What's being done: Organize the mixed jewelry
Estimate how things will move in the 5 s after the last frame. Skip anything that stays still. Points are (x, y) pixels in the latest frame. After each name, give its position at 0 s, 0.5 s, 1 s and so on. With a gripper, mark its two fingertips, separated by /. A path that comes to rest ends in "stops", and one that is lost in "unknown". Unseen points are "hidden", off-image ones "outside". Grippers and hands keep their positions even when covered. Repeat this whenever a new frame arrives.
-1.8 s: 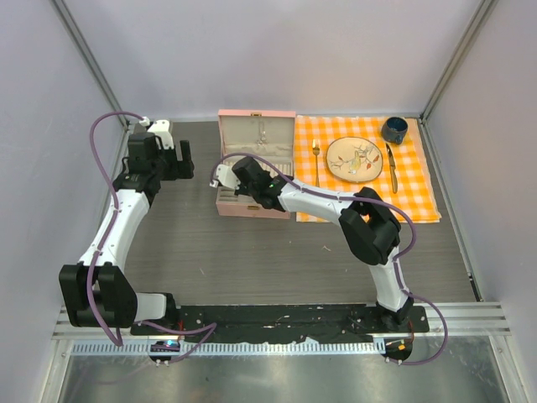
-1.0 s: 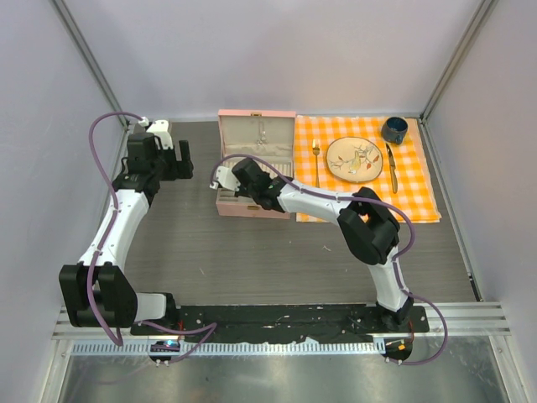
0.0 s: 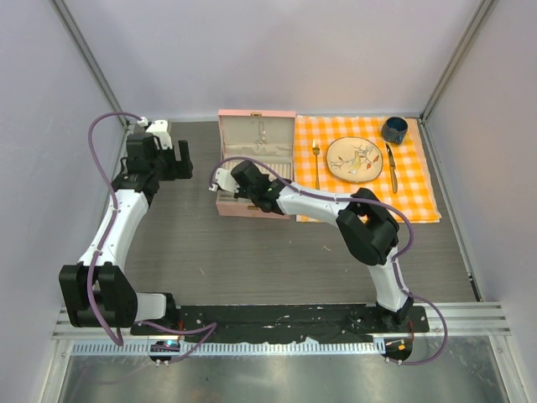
robot's left gripper: (164, 166)/(191, 165) (164, 166)/(191, 165) (164, 166)/(191, 165) (164, 166)/(191, 165) (164, 166)/(191, 165) (179, 168)/(203, 170) (189, 175)/(211, 179) stops
robot's right gripper: (256, 182)/(256, 182) (254, 186)/(254, 186) (254, 187)/(255, 183) (254, 188)/(255, 183) (252, 180)/(254, 174) (287, 176)/(291, 170) (322, 233)/(324, 227) (325, 248)/(327, 243) stops

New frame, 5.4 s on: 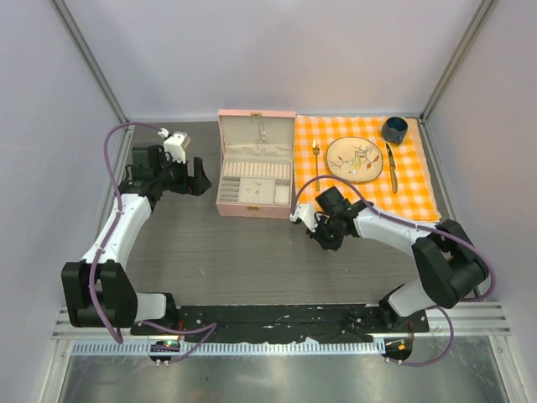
robot's left gripper: (188, 179)/(210, 183) (187, 178)/(209, 183) (181, 178)/(205, 182) (176, 176)/(201, 179) (175, 177)/(200, 179) (175, 177)/(200, 179) (175, 177)/(200, 179) (172, 177)/(197, 178) stops
robot's right gripper: (324, 246)/(324, 246) (313, 198)/(313, 198) (281, 176)/(281, 176) (266, 170)/(266, 170) (263, 175)/(263, 175) (266, 178)/(266, 178) stops

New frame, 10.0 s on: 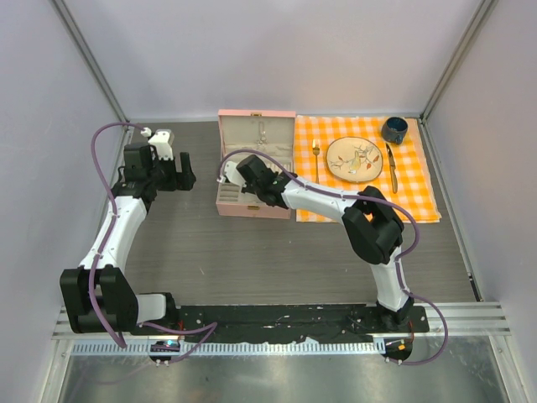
robot's right gripper: (266, 180)/(266, 180) (267, 180)/(267, 180) (267, 180)/(267, 180) (267, 180)/(267, 180) (267, 180)/(267, 180) (267, 181)/(267, 181) (266, 181)/(266, 181) (266, 183)/(266, 180) (264, 184)/(266, 179) (263, 187)/(265, 181) (270, 169)/(274, 161)

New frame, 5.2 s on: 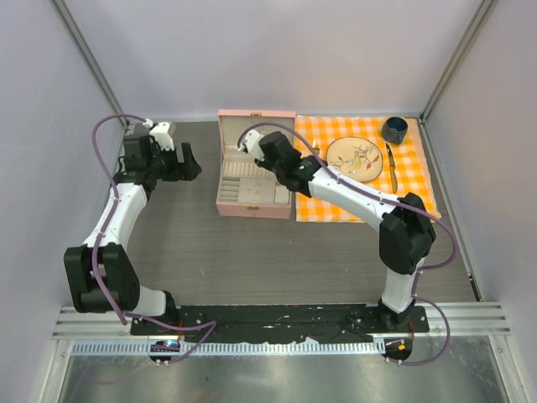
pink jewelry box: (256, 164) (256, 164) (256, 164) (256, 164) (255, 172) (255, 179) (254, 186) stops
robot's left gripper: (177, 168)/(200, 168) (192, 141)/(213, 142) (217, 128)/(234, 134) (225, 123)/(241, 131) (225, 139)/(240, 146) (214, 162)/(232, 172) (205, 189)/(225, 201) (207, 183)/(227, 197) (233, 174)/(254, 190) (237, 175)/(259, 193) (233, 176)/(256, 194)
robot's right gripper: (282, 160)/(289, 151) (308, 153)/(328, 137) (315, 165)/(336, 151) (315, 166)/(336, 152) (315, 168)/(336, 154) (320, 180)/(340, 165) (326, 191)/(346, 176) (329, 193)/(350, 178) (332, 195)/(352, 179) (335, 198)/(355, 183) (340, 195)/(361, 180)

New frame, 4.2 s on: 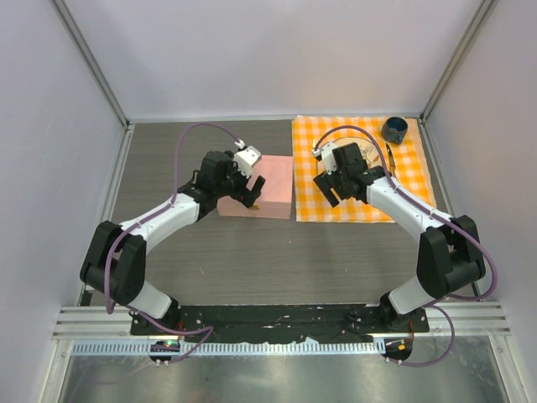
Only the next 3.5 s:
robot's left gripper: (238, 175)/(259, 193) (235, 175)/(257, 193) (232, 177)/(254, 195) (234, 178)/(256, 197) (229, 178)/(252, 197) (193, 157)/(223, 169) (169, 134)/(201, 136) (172, 129)/(204, 130)
robot's right gripper: (333, 197)/(353, 182) (336, 197)/(356, 183) (343, 193)/(364, 178) (344, 191)/(366, 176) (349, 188)/(371, 173) (349, 166)/(377, 154) (362, 131)/(396, 126) (366, 121)/(401, 118)

